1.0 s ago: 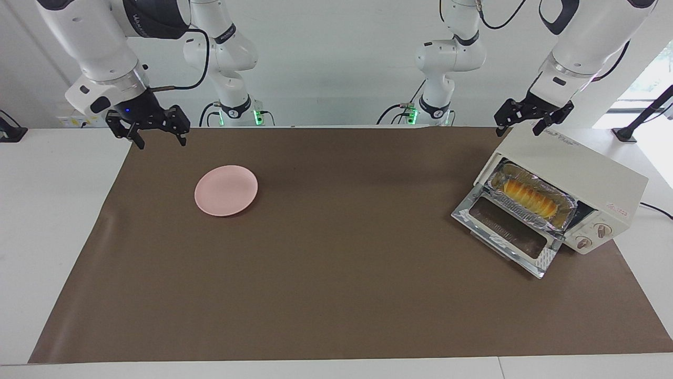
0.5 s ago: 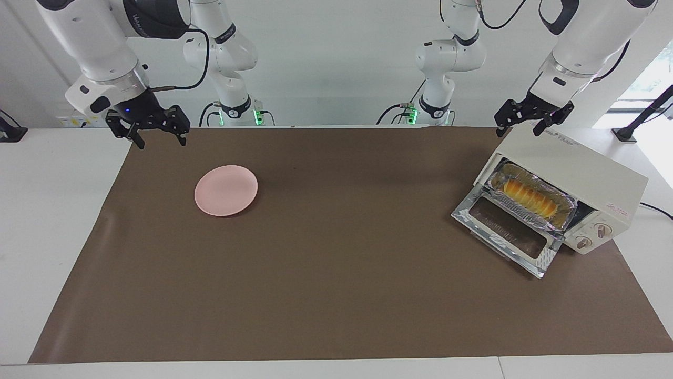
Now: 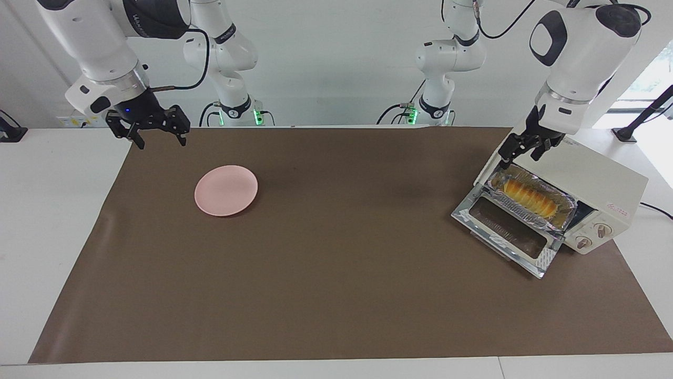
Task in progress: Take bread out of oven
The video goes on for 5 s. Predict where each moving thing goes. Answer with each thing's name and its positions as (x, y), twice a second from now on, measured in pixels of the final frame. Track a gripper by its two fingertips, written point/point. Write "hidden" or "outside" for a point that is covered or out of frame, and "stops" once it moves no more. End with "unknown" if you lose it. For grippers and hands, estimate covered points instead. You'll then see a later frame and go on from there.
foil tray: (530, 196) (530, 196) (530, 196) (530, 196) (494, 204) (420, 206) (376, 209) (373, 216) (373, 216) (373, 216) (371, 221)
yellow ridged bread: (530, 197) (530, 197) (530, 197) (530, 197) (493, 206) (418, 210) (376, 213) (375, 219) (375, 219) (375, 219) (373, 224)
robot's left gripper: (507, 164)/(535, 156) (514, 207)/(532, 189) (514, 218)/(529, 199) (511, 221)/(518, 210) (500, 217)/(501, 217) (392, 211)/(393, 211) (348, 213)/(348, 213) (358, 222)/(381, 219) (465, 184)/(496, 176) (498, 147)/(529, 140) (505, 140)/(538, 135)
robot's right gripper: (143, 146)/(182, 143) (143, 146)/(182, 143) (143, 146)/(182, 143) (143, 146)/(182, 143) (143, 146)/(181, 143) (142, 146)/(181, 143) (142, 146)/(181, 143) (160, 148)/(198, 145) (283, 180)/(315, 180) (336, 215)/(365, 214) (349, 229)/(360, 229)

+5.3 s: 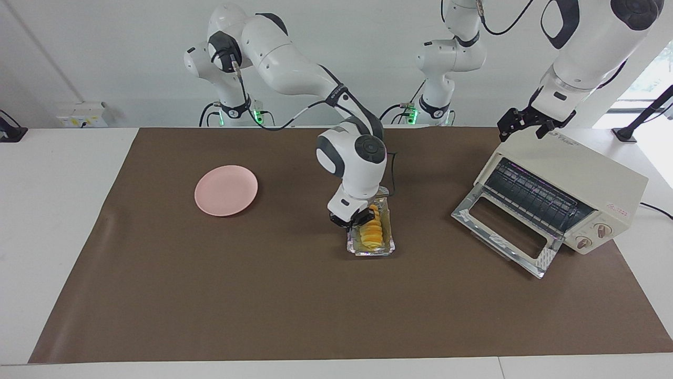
foil tray: (370, 223) (274, 251) (229, 273) (225, 284) stops
yellow ridged bread: (371, 226) (278, 256) (237, 277) (232, 286) (232, 286) (229, 288) (220, 276) (228, 220) (238, 196) stops
robot's right gripper: (347, 231)/(348, 231) (249, 264)/(249, 263) (203, 297)/(204, 297) (197, 286)/(215, 282) (207, 287)/(240, 280) (217, 285)/(232, 282) (213, 252)/(218, 251) (228, 202)/(232, 202) (236, 191)/(240, 191) (224, 183)/(243, 181) (172, 151)/(209, 145)

